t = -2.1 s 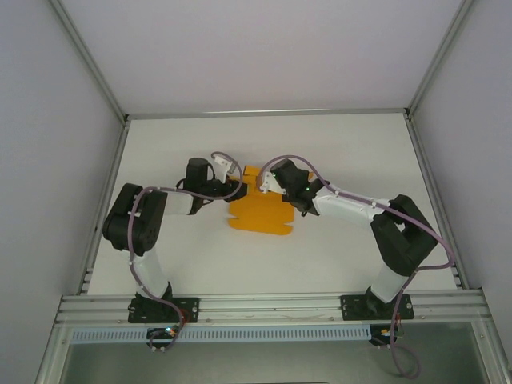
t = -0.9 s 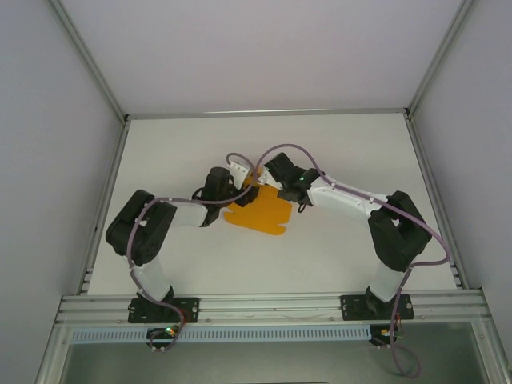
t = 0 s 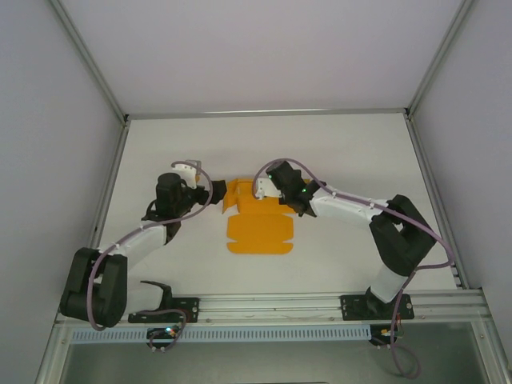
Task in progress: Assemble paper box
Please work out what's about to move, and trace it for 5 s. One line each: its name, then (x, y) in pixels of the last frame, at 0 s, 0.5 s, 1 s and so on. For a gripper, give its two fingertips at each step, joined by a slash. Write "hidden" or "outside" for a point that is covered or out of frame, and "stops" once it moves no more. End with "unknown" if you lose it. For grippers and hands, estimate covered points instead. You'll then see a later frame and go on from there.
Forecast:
orange paper box: (262, 213) (266, 203) (270, 200) (275, 204) (277, 206) (270, 204) (267, 206) (265, 206) (263, 205) (260, 204) (258, 197)
robot's left gripper: (199, 174)/(223, 177) (203, 181)/(221, 181) (228, 180)/(239, 183) (241, 180)/(252, 186) (242, 182)/(254, 190) (242, 187)/(251, 193) (243, 187)/(251, 192) (242, 184)/(249, 187) (243, 181)/(245, 182) (242, 180)/(244, 180) (242, 177)/(243, 178)
robot's right gripper: (284, 178)/(284, 177) (283, 169)/(283, 169) (287, 167)/(287, 166) (293, 171)/(293, 171) (294, 171)/(294, 170) (291, 171)/(291, 171) (288, 177)/(288, 177) (287, 179)/(287, 179) (288, 180)/(288, 179) (286, 188)/(291, 174) (291, 176)/(317, 155)

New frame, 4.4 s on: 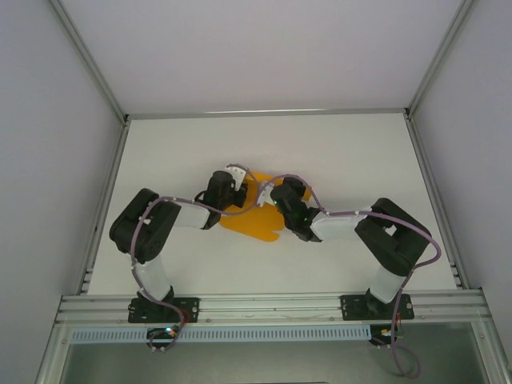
orange paper box: (261, 205) (259, 198) (257, 192) (254, 190) (251, 190) (248, 190) (247, 190) (246, 190) (245, 188) (246, 191) (246, 198)
robot's left gripper: (243, 179)/(245, 180) (238, 179)/(240, 180) (244, 173)/(245, 173) (246, 164)/(247, 164) (243, 170)/(248, 170) (240, 168)/(248, 170) (229, 159)/(243, 164) (227, 165)/(239, 168) (239, 161)/(239, 161) (236, 168)/(237, 168) (234, 170)/(235, 171)
robot's right gripper: (286, 184)/(289, 176) (297, 168)/(324, 149) (291, 181)/(291, 180) (288, 182)/(288, 181) (288, 186)/(288, 186) (286, 185)/(286, 185) (287, 185)/(287, 185) (285, 186)/(286, 186) (283, 187)/(285, 184) (285, 169)/(313, 155) (278, 170)/(305, 158)

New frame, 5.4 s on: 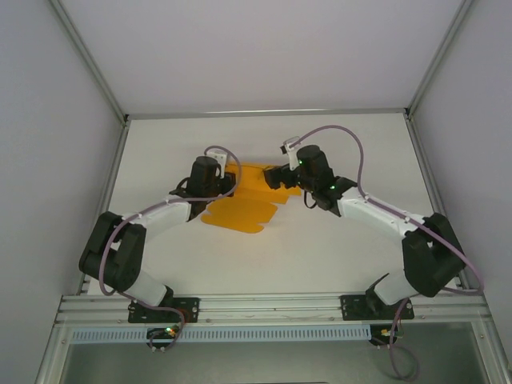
orange paper box: (246, 195) (250, 190) (246, 186) (246, 190) (242, 193) (243, 192) (244, 193) (241, 197) stops
robot's left gripper: (233, 173)/(234, 173) (233, 169)/(234, 169) (226, 164)/(227, 164) (228, 166)/(230, 166) (228, 168)/(229, 168) (223, 169)/(225, 169) (227, 172)/(228, 172) stops
robot's right gripper: (266, 169)/(292, 157) (263, 160)/(293, 152) (292, 192)/(322, 184) (285, 185)/(314, 175) (272, 181)/(300, 169) (272, 178)/(302, 167) (328, 154)/(360, 153) (295, 174)/(318, 169) (266, 186)/(283, 177) (253, 191)/(268, 180) (248, 185)/(264, 174)

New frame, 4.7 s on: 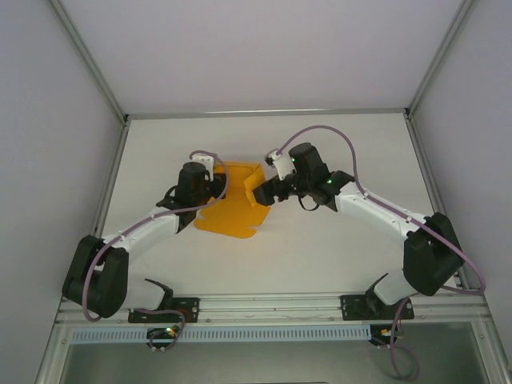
orange paper box: (234, 198) (239, 197) (244, 196) (250, 194) (254, 191) (259, 189) (257, 188) (250, 186) (243, 201) (253, 221) (258, 220)
robot's left gripper: (223, 173)/(224, 173) (226, 174)/(227, 174) (225, 173)/(226, 173) (225, 174)/(227, 174) (226, 170)/(227, 170) (230, 169)/(232, 169) (229, 172)/(231, 172) (223, 168)/(224, 168) (238, 172)/(239, 172) (262, 202)/(262, 203) (265, 192)/(264, 202)
robot's right gripper: (252, 191)/(267, 180) (250, 183)/(263, 174) (260, 175)/(268, 170) (266, 172)/(271, 169) (274, 158)/(276, 158) (281, 157)/(283, 157) (273, 162)/(281, 159) (270, 168)/(297, 158) (300, 174)/(329, 170) (319, 191)/(350, 188) (324, 195)/(354, 194)

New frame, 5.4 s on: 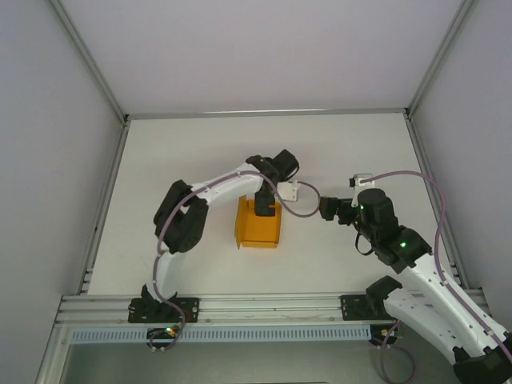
orange paper box: (258, 222) (256, 218) (254, 214) (252, 209) (254, 205) (257, 202) (258, 200) (257, 199) (256, 196) (257, 195) (258, 193)
robot's left gripper: (269, 179)/(268, 207) (228, 127)/(251, 148) (155, 187)/(185, 182) (156, 184)/(186, 178) (160, 183)/(189, 177) (166, 185)/(195, 180) (171, 186)/(199, 182) (174, 187)/(202, 183) (177, 187)/(205, 184) (176, 185)/(204, 182) (179, 181)/(207, 179)
robot's right gripper: (325, 196)/(355, 194) (303, 197)/(329, 188) (252, 199)/(265, 188) (259, 198)/(261, 196) (277, 213)/(281, 210) (278, 209)/(285, 205) (275, 207)/(286, 202) (275, 209)/(282, 206) (282, 202)/(283, 202) (282, 203)/(294, 198) (269, 193)/(292, 186)

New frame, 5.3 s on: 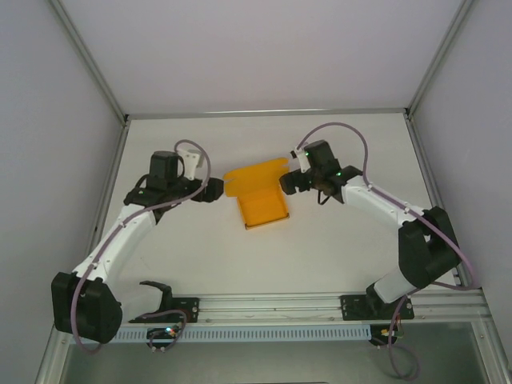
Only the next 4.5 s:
orange paper box: (259, 192) (259, 192) (259, 192) (259, 192) (257, 184) (256, 170) (260, 174) (260, 180) (262, 183) (264, 183)
robot's left gripper: (195, 175)/(220, 181) (217, 176)/(234, 191) (228, 175)/(235, 183) (230, 179)/(232, 182) (232, 170)/(232, 170) (234, 151)/(234, 151) (239, 161)/(240, 161) (240, 170)/(242, 170) (240, 193)/(244, 192) (221, 189)/(248, 190)
robot's right gripper: (283, 179)/(306, 169) (277, 169)/(283, 149) (279, 173)/(282, 161) (280, 174)/(280, 171) (281, 165)/(281, 165) (279, 152)/(279, 152) (281, 159)/(282, 159) (283, 166)/(283, 166) (286, 182)/(286, 182) (288, 189)/(288, 189)

